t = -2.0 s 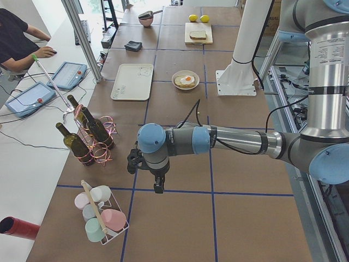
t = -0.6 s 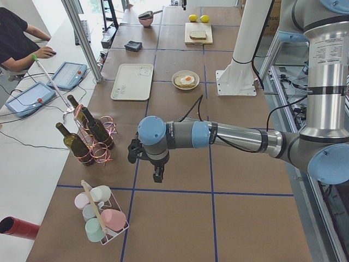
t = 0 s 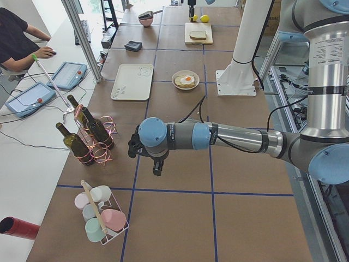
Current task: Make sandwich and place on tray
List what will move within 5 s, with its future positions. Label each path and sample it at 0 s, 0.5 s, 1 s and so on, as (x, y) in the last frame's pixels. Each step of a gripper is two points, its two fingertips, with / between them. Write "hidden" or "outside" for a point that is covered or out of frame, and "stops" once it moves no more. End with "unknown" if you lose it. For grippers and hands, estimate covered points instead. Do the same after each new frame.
plain bread slice: (198, 35) (198, 35) (198, 35) (198, 35) (198, 35) (197, 36) (194, 41) (191, 47) (188, 54) (186, 64) (185, 75)
robot's left gripper: (160, 170)/(163, 150) (160, 168)/(163, 148) (160, 168)/(163, 148) (160, 167)/(163, 147) (160, 167)/(163, 147) (160, 167)/(163, 147) (160, 167)/(163, 147) (160, 167)/(163, 148) (158, 164)/(163, 144) (157, 161)/(162, 142) (157, 161)/(162, 141)
robot's right gripper: (193, 24)/(191, 21) (195, 31)/(195, 28) (196, 35)/(196, 31) (197, 36)/(197, 34) (197, 36)/(197, 35) (197, 36)/(197, 35) (198, 35)/(198, 35) (195, 39)/(195, 39) (188, 52)/(188, 53) (186, 70)/(186, 70) (184, 74)/(184, 74)

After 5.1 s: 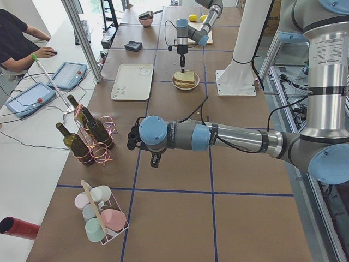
robot's left gripper: (157, 161)/(162, 141) (157, 160)/(162, 141) (156, 152)/(163, 134) (164, 129)/(168, 113) (179, 105)/(179, 92) (190, 93)/(189, 86) (191, 92)/(190, 87) (191, 92)/(190, 88) stops
robot's right gripper: (184, 74)/(184, 74) (184, 75)/(184, 74) (184, 73)/(184, 72) (181, 56)/(183, 54) (182, 47)/(185, 44) stops

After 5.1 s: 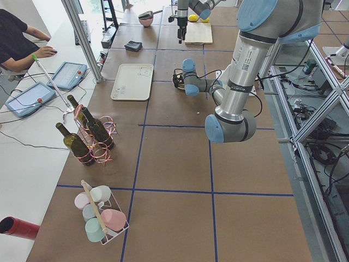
plain bread slice: (184, 77) (178, 72) (170, 70) (157, 72) (143, 73) (132, 75) stops
round beige plate: (185, 80) (180, 75) (172, 72) (158, 74) (144, 76) (133, 77) stops
bread slice with fried egg: hidden hidden (171, 73) (158, 75) (144, 76) (133, 78) stops
robot's left gripper: (189, 91)/(189, 90) (188, 86)/(188, 85) (180, 78)/(180, 77) (163, 78)/(162, 77) (147, 82)/(147, 81) (146, 83)/(145, 82) (149, 82)/(147, 81) (157, 82)/(155, 79) (171, 96)/(169, 93) (165, 126)/(165, 122) (156, 158)/(158, 153)
robot's right gripper: (181, 46)/(185, 43) (181, 45)/(185, 42) (182, 44)/(185, 41) (183, 43)/(186, 41) (183, 43)/(186, 40) (183, 43)/(186, 41) (183, 43)/(186, 41) (182, 41)/(185, 38) (180, 28)/(183, 24) (179, 15)/(180, 11) (180, 9)/(179, 5)

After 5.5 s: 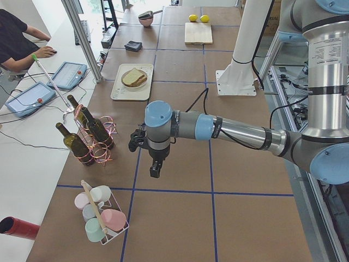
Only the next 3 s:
robot's left gripper: (157, 176)/(162, 161) (162, 175)/(167, 156) (158, 175)/(165, 156) (157, 176)/(163, 157) (161, 180)/(167, 161) (166, 185)/(170, 165) (162, 182)/(167, 163)

